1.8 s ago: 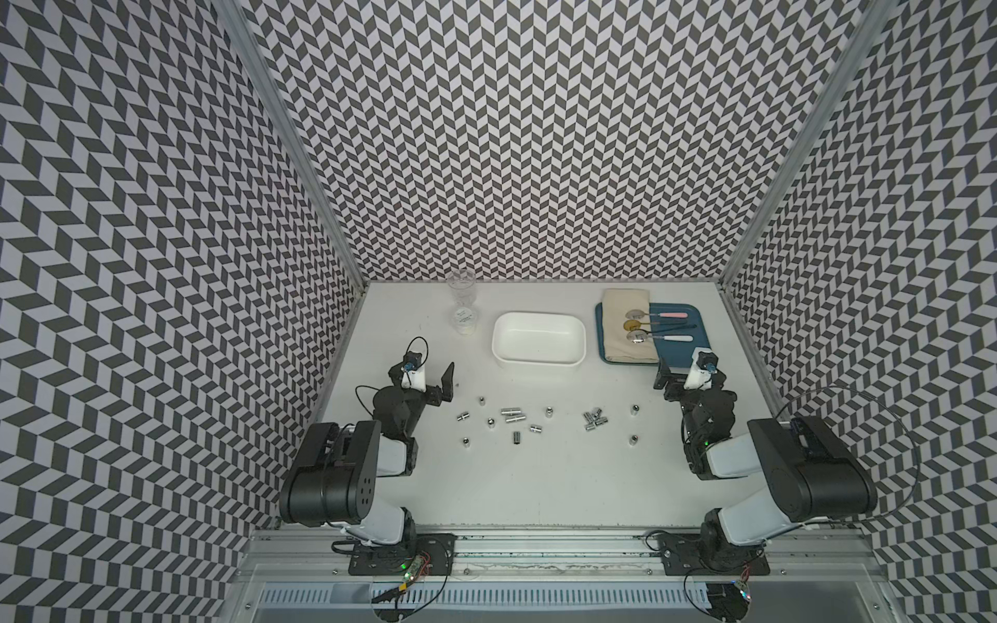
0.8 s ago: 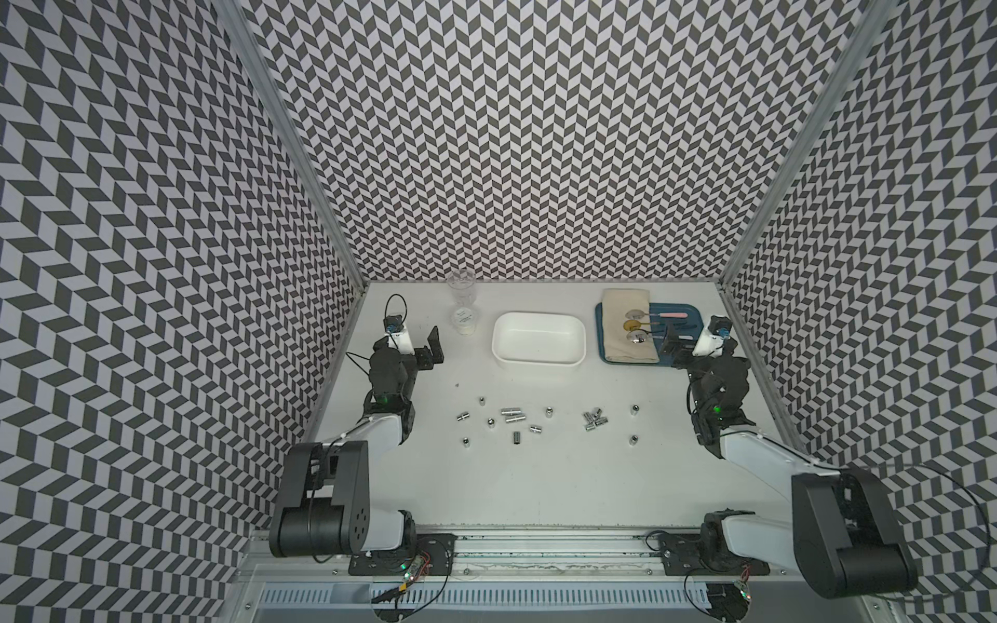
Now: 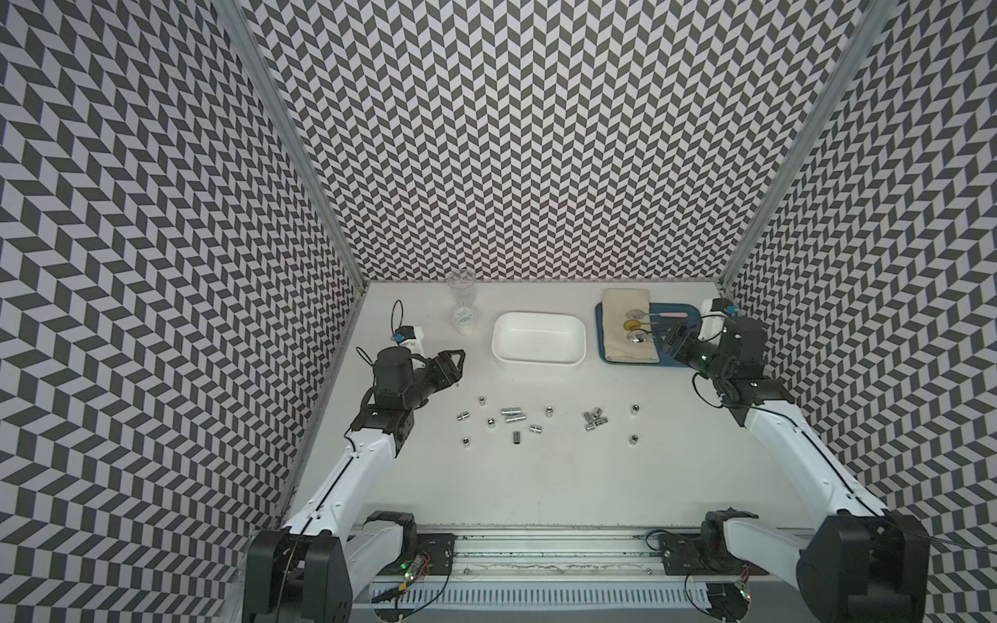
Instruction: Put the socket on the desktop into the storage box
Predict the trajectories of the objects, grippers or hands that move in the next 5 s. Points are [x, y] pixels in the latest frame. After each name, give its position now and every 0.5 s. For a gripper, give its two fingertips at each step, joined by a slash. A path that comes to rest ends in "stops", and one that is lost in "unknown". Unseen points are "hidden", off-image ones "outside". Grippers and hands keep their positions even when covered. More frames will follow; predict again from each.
robot's left gripper: [444, 362]/[463, 353] [471, 353]/[489, 346] [494, 342]/[507, 337] [501, 354]/[504, 353] [499, 358]/[506, 356] [494, 362]/[509, 357] [482, 382]/[499, 376] [478, 400]/[494, 395] [477, 403]/[493, 397] [474, 401]/[492, 395] [462, 405]/[480, 398]
robot's right gripper: [653, 327]/[676, 338] [624, 373]/[647, 380] [623, 402]/[648, 409] [624, 402]/[648, 409] [625, 405]/[648, 412] [625, 397]/[649, 403] [627, 396]/[647, 400] [628, 406]/[643, 408] [631, 409]/[638, 409] [605, 366]/[612, 366] [573, 360]/[580, 360]

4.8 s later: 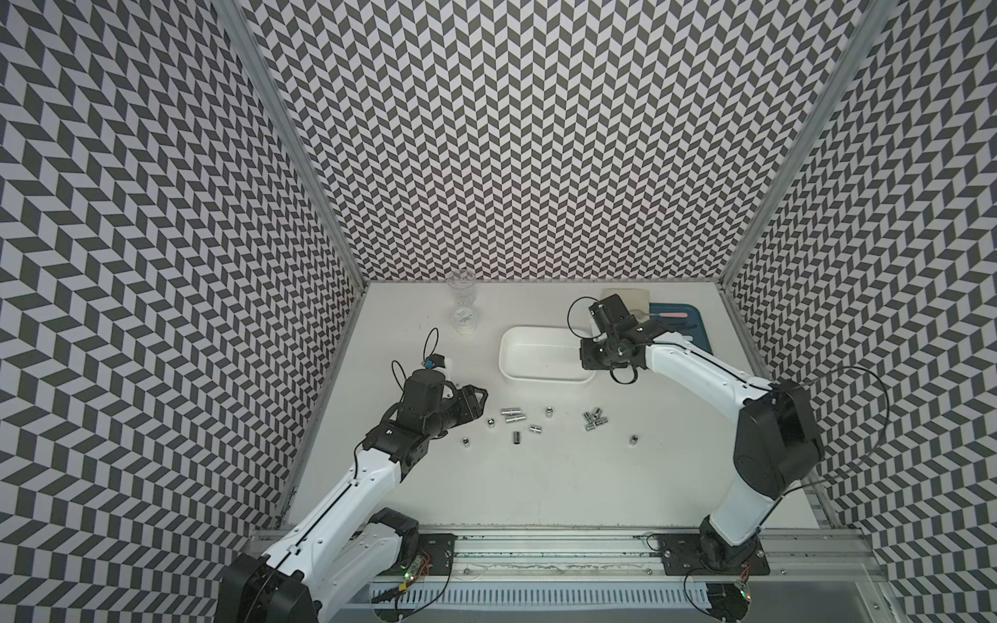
robot's left gripper: [468, 400]/[486, 393] [457, 408]/[475, 400] [455, 413]/[473, 404] [455, 413]/[472, 404] [455, 417]/[472, 408] [457, 423]/[473, 416] [462, 435]/[476, 428] [462, 443]/[474, 438] [466, 442]/[470, 440] [477, 422]/[482, 420] [509, 387]/[513, 386]
robot's right gripper: [584, 358]/[591, 358] [565, 364]/[571, 364] [560, 366]/[569, 366] [561, 360]/[574, 360] [570, 369]/[584, 368] [558, 411]/[570, 405] [553, 443]/[565, 435] [553, 443]/[565, 435] [553, 442]/[565, 434] [553, 441]/[566, 434] [576, 413]/[589, 410]

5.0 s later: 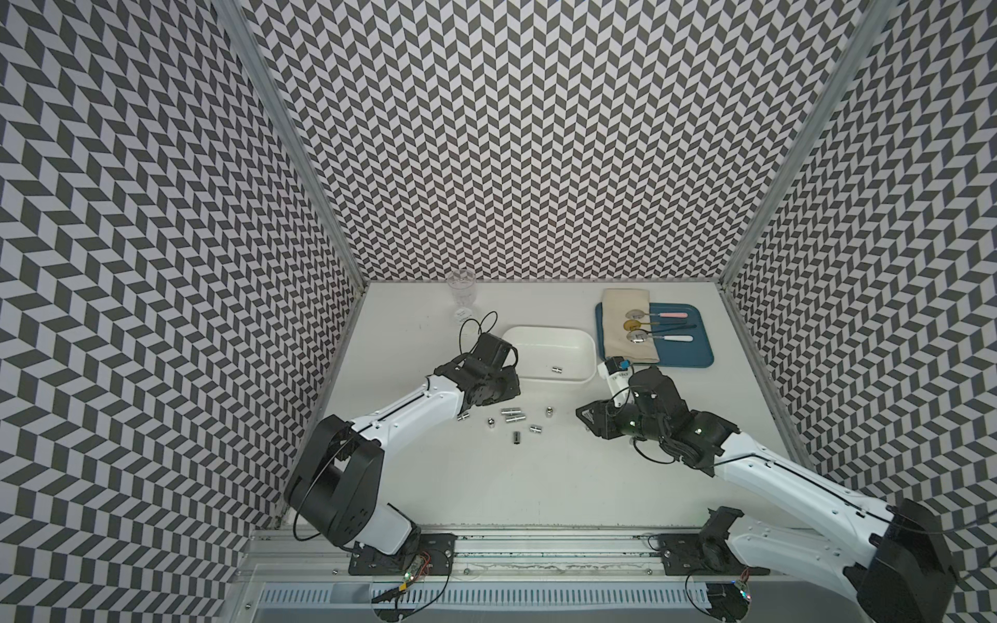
robot's left gripper: [509, 387]/[513, 386] [534, 364]/[539, 363] [542, 363]/[546, 362] [539, 365]/[550, 363] [539, 349]/[550, 347] [534, 381]/[549, 380] [551, 415]/[566, 417] [563, 435]/[578, 439] [560, 439]/[575, 443] stops
robot's right gripper: [576, 413]/[589, 410] [592, 409]/[605, 408] [596, 414]/[610, 413] [599, 413]/[613, 412] [601, 414]/[617, 413] [610, 408]/[631, 410] [629, 409]/[652, 416] [628, 420]/[649, 427] [628, 431]/[647, 437] stops

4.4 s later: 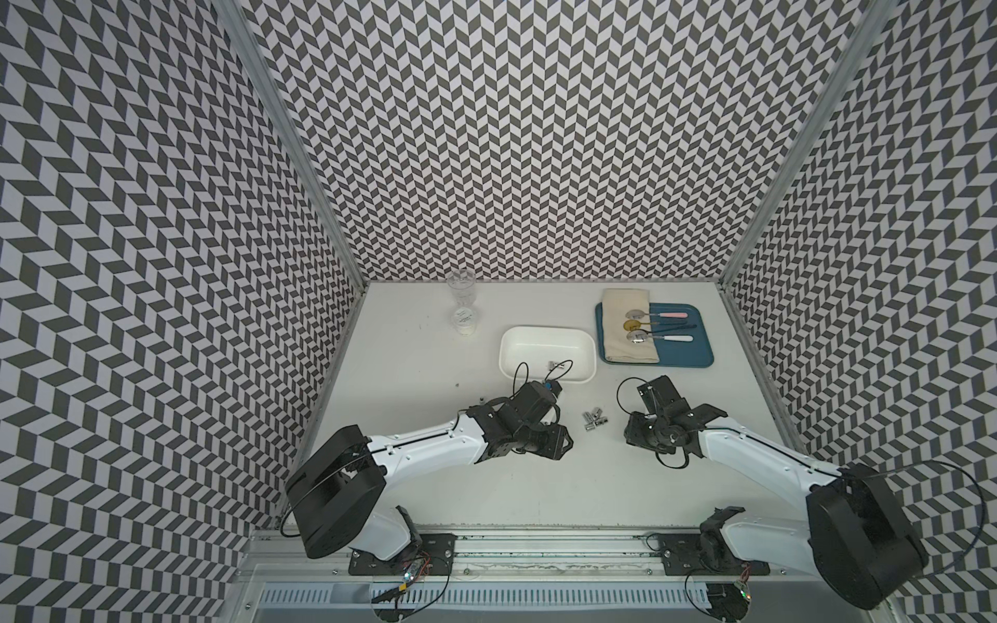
robot's left gripper: [558, 441]/[573, 445] [555, 443]/[570, 448] [553, 446]/[568, 450] [541, 438]/[559, 441] [504, 414]/[523, 412] [476, 411]/[494, 405] [463, 414]/[480, 405] [459, 417]/[476, 408] [458, 419]/[474, 410] [456, 420]/[471, 411] [450, 421]/[466, 412]
robot's right gripper: [626, 432]/[643, 438] [627, 436]/[641, 441] [630, 438]/[637, 440] [624, 419]/[630, 421] [607, 391]/[614, 393] [580, 364]/[586, 365] [563, 362]/[569, 363] [556, 366]/[562, 368] [554, 365]/[564, 367] [559, 359]/[570, 360] [563, 369]/[576, 370]

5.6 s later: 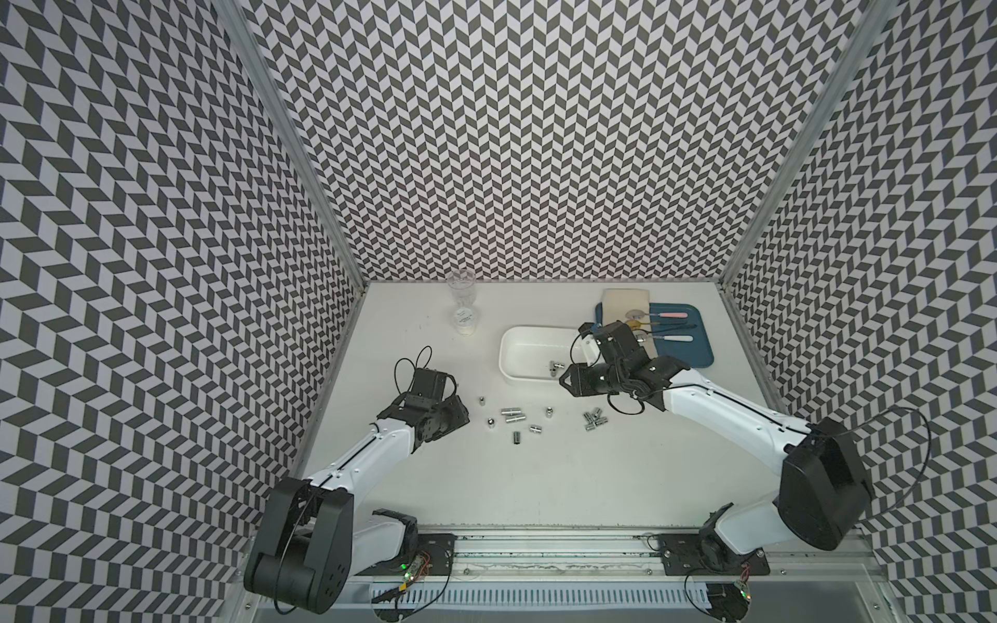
robot's left gripper: [449, 421]/[466, 412] [449, 416]/[467, 407] [454, 416]/[473, 408] [457, 417]/[473, 412] [459, 415]/[475, 410] [458, 416]/[473, 412] [459, 417]/[470, 414] [458, 420]/[469, 417] [464, 399]/[475, 396] [484, 367]/[495, 364] [511, 352]/[521, 350]
robot's right gripper: [559, 381]/[573, 380] [546, 417]/[560, 410] [553, 436]/[566, 428] [555, 436]/[568, 429] [557, 434]/[571, 428] [557, 432]/[570, 426] stops

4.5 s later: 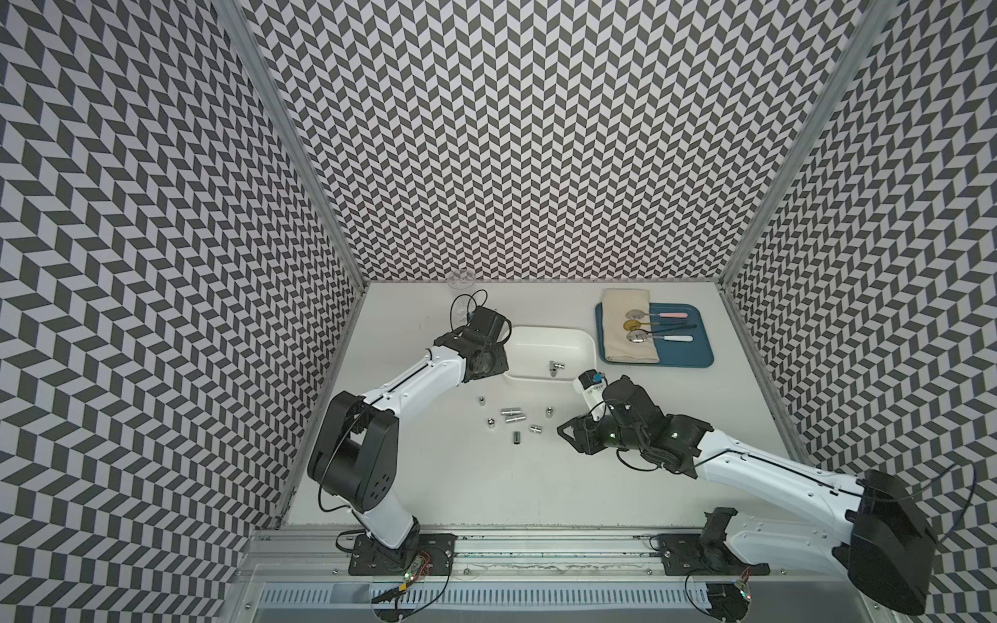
robot's left gripper: [486, 365]/[497, 363] [512, 352]/[522, 350] [515, 358]/[527, 356] [516, 356]/[531, 354] [511, 357]/[529, 355] [509, 387]/[527, 386] [513, 412]/[530, 411] [519, 429]/[536, 429] [516, 438]/[533, 438] stops
robot's right gripper: [558, 430]/[572, 425] [564, 429]/[578, 425] [569, 433]/[583, 429] [573, 429]/[588, 426] [588, 417]/[605, 416] [600, 405]/[618, 407] [605, 403]/[623, 406] [606, 399]/[624, 403] [602, 405]/[618, 409] [596, 407]/[611, 410] [591, 408]/[605, 410]

